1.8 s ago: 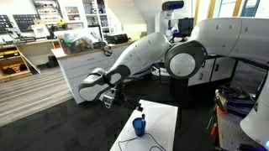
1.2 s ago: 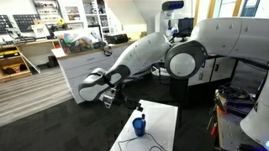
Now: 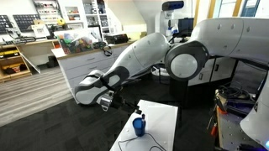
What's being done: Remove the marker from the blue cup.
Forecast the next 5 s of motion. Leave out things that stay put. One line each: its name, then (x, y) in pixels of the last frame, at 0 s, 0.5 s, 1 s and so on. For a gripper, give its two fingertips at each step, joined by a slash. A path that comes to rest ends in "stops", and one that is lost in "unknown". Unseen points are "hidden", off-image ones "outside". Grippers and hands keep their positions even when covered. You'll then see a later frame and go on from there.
purple marker: (143, 123) (143, 123) (143, 123) (143, 123) (143, 124) (142, 124) (142, 124) (141, 122) (139, 120) (138, 117) (137, 113)
gripper: (139, 108)/(141, 112) (139, 110)/(141, 115) (140, 111)/(142, 116) (142, 113)/(144, 118) (143, 114)/(146, 119) (144, 115)/(147, 121) (146, 117)/(148, 120) (146, 116)/(146, 117) (145, 115)/(146, 116) (144, 111)/(145, 112) (143, 107)/(144, 107)

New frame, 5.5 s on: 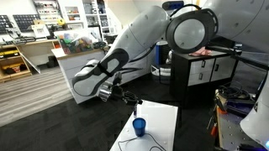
purple marker: (136, 109) (131, 112) (126, 114) (121, 117) (116, 121) (111, 123) (110, 121) (110, 120) (112, 126) (112, 131) (117, 138)
gripper: (142, 102)/(142, 103) (139, 102)/(140, 102) (135, 106)/(135, 107) (129, 110)/(129, 111) (123, 116)/(123, 117) (120, 120)/(120, 122) (120, 117)/(119, 118) (121, 118)/(121, 119) (124, 124)/(123, 125) (122, 128)/(122, 129) (127, 135)/(127, 137)

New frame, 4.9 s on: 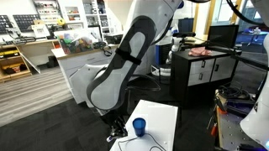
purple marker: (114, 137) (123, 140) (127, 139) (130, 135) (132, 136) (133, 139) (135, 142) (138, 145) (140, 146) (143, 149) (143, 149)
gripper: (126, 133)/(125, 135) (132, 138)/(132, 139) (137, 138)/(137, 140) (140, 133)/(140, 135) (143, 135)/(143, 136) (145, 137)/(145, 139) (145, 141)/(145, 143) (148, 144)/(148, 146) (148, 144)/(148, 146) (148, 140)/(149, 149) (147, 135)/outside

